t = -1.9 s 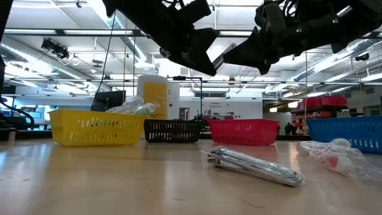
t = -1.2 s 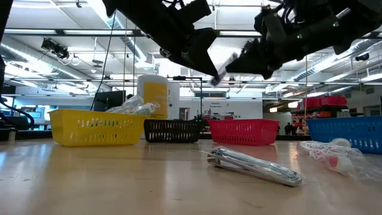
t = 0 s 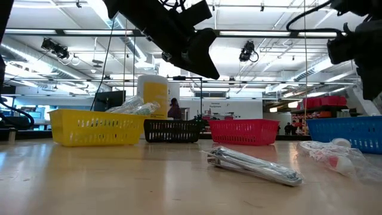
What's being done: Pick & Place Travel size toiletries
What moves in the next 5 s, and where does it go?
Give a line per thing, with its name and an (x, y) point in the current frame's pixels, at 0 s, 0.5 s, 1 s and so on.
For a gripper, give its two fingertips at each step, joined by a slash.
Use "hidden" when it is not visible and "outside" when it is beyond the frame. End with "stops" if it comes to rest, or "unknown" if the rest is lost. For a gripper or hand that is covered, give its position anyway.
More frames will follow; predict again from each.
plastic-wrapped red and white toothbrush: (339, 159) (339, 159) (339, 159) (339, 159) (339, 159) (339, 159) (339, 159) (339, 159) (339, 159) (330, 156) (285, 140)
robot's left gripper: (210, 75)/(217, 77) (212, 77)/(219, 78) (216, 78)/(222, 78) (225, 77)/(230, 73) (227, 76)/(230, 71) (226, 77)/(230, 73) (224, 77)/(229, 74) (224, 77)/(229, 74) (224, 77)/(230, 73) stops
robot's right gripper: (369, 98)/(369, 98) (375, 116)/(376, 117) (335, 99)/(335, 103) (276, 63)/(276, 68) (279, 82)/(278, 86) (274, 92)/(270, 94) (281, 72)/(273, 76) (302, 82)/(291, 85) (312, 118)/(299, 120) (330, 143)/(304, 142) (314, 166)/(299, 162)

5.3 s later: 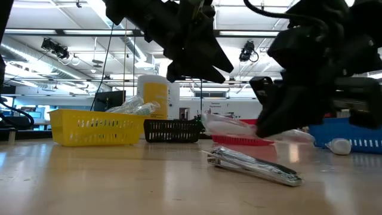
plastic-wrapped red and white toothbrush: (258, 130) (242, 106) (239, 102) (224, 109) (189, 86) (141, 75) (116, 100) (117, 109) (120, 109) stops
yellow plastic basket: (98, 128) (98, 128) (98, 128) (98, 128) (98, 128) (98, 128) (98, 128) (102, 128) (105, 128) stops
robot's left gripper: (224, 79)/(231, 69) (204, 100)/(208, 93) (205, 98)/(206, 96) (204, 100)/(204, 99) (165, 92)/(166, 92) (115, 52)/(116, 51) (92, 102)/(94, 103) (94, 126)/(96, 126) (99, 120)/(106, 121) (101, 102)/(108, 103) (102, 108)/(102, 108)
robot's right gripper: (259, 137)/(257, 136) (225, 101)/(224, 100) (221, 95)/(221, 95) (219, 100)/(218, 99) (213, 86)/(214, 86) (218, 97)/(218, 96) stops

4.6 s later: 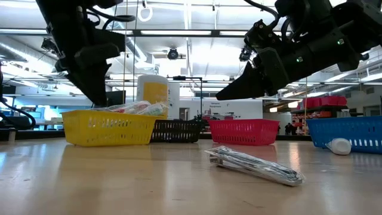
small white tube: (340, 146) (340, 146) (340, 146) (340, 146) (340, 146) (340, 146) (340, 146) (313, 134) (213, 34) (216, 37) (218, 39)
robot's left gripper: (100, 104)/(105, 105) (102, 110)/(103, 110) (95, 122)/(96, 122) (89, 119)/(92, 121) (115, 87)/(118, 89) (138, 78)/(142, 78) (140, 77)/(144, 78) (144, 75)/(148, 75) (181, 51)/(186, 47) (205, 59)/(216, 54) (214, 65)/(224, 60)
robot's right gripper: (218, 97)/(218, 97) (218, 97)/(218, 97) (218, 97)/(218, 97) (219, 99)/(219, 100) (233, 114)/(229, 114) (345, 123)/(326, 125) (343, 151)/(324, 148) (311, 141)/(304, 141) (206, 27)/(207, 30) (210, 30)/(212, 33) (209, 33)/(211, 36)

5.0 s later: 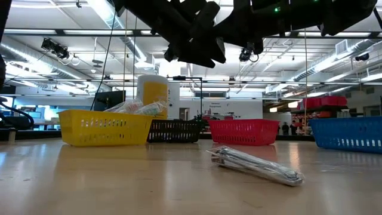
small white tube: (218, 39) (217, 42) (215, 45) (206, 60) (192, 80) (169, 112) hidden hidden hidden hidden hidden
robot's left gripper: (214, 65)/(224, 60) (211, 63)/(222, 60) (213, 63)/(219, 61) (213, 66)/(213, 66) (188, 93)/(188, 93) (164, 109)/(167, 110) (167, 106)/(174, 108) (197, 96)/(200, 95) (200, 85)/(198, 80) (217, 40)/(212, 27) (228, 122)/(210, 122)
robot's right gripper: (209, 33)/(211, 36) (207, 34)/(209, 37) (208, 36)/(210, 39) (208, 43)/(211, 47) (227, 94)/(232, 96) (230, 100)/(233, 104) (230, 100)/(233, 104) (234, 101)/(236, 107) (255, 114)/(257, 121) (289, 111)/(285, 122) (295, 100)/(292, 113)

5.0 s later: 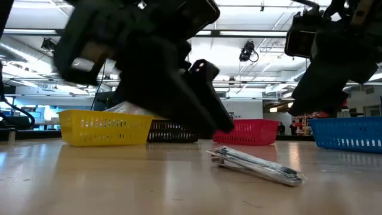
plastic-wrapped silver nail clipper: (254, 166) (254, 162) (253, 159) (252, 136) (252, 120) (258, 112) (263, 108) (266, 112) (311, 108) (357, 104) hidden
robot's left gripper: (228, 122)/(210, 122) (242, 153)/(223, 169) (239, 156)/(233, 162) (245, 125)/(246, 128) (249, 117)/(251, 120) (259, 104)/(261, 106) (260, 102)/(263, 104) (260, 101)/(265, 104) (257, 104)/(263, 109) stops
robot's right gripper: (295, 100)/(292, 113) (302, 90)/(297, 105) (295, 89)/(292, 103) (287, 92)/(285, 102) (279, 121)/(275, 120) (268, 114)/(264, 110) (266, 112)/(264, 110) (270, 117)/(268, 116) (304, 104)/(301, 103) (368, 102)/(366, 102) (371, 110)/(369, 109)

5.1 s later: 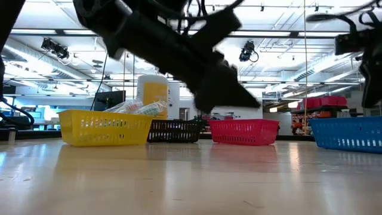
robot's left gripper: (254, 100)/(260, 106) (200, 12)/(202, 9) outside (104, 12)/(99, 6) (94, 22)/(88, 15) (96, 25)/(90, 21) stops
robot's right gripper: (368, 108)/(366, 107) (293, 16)/(288, 20) outside outside (355, 4)/(339, 12) (343, 35)/(330, 41) stops

